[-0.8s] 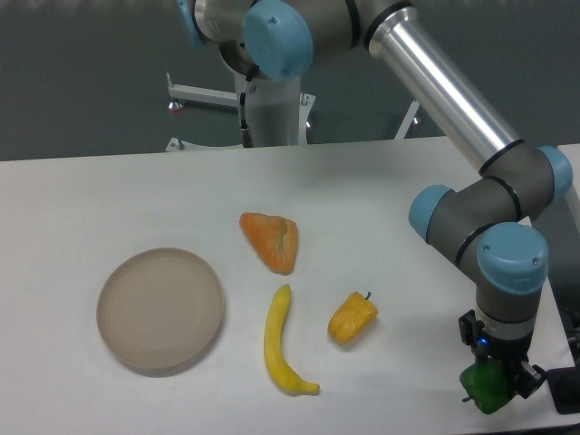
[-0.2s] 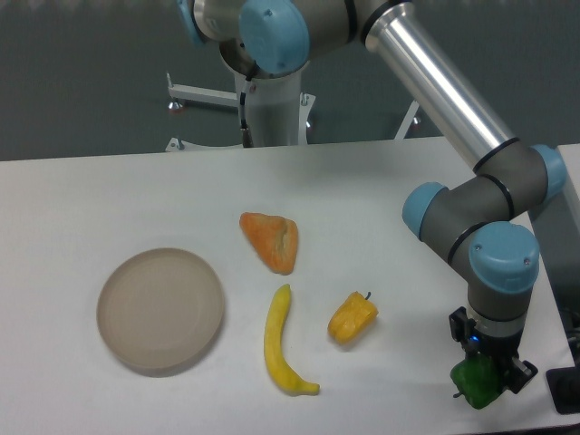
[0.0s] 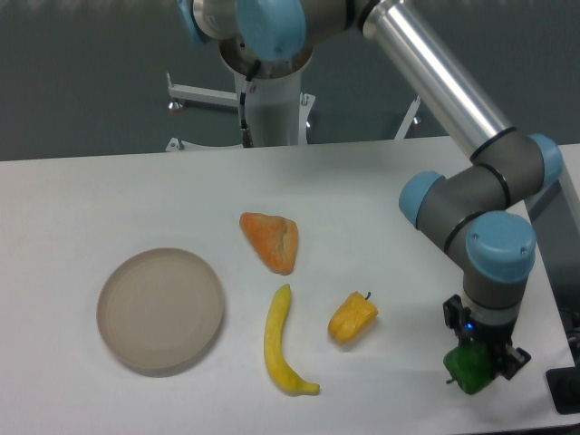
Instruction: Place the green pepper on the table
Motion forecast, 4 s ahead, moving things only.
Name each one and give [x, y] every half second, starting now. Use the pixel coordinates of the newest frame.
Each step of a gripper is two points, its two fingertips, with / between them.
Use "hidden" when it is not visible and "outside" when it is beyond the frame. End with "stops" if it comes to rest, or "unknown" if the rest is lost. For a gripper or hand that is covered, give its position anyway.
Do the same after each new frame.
green pepper: [470, 368] [453, 295] [435, 249] [417, 243] [405, 245] [399, 245] stops
gripper: [495, 378]/[471, 357] [477, 289]/[455, 270] [452, 250]/[433, 232] [433, 250]/[414, 232] [419, 251]/[398, 233] [415, 251]/[395, 233] [411, 251]/[390, 233] [423, 255]/[388, 225] [452, 264]/[411, 235]

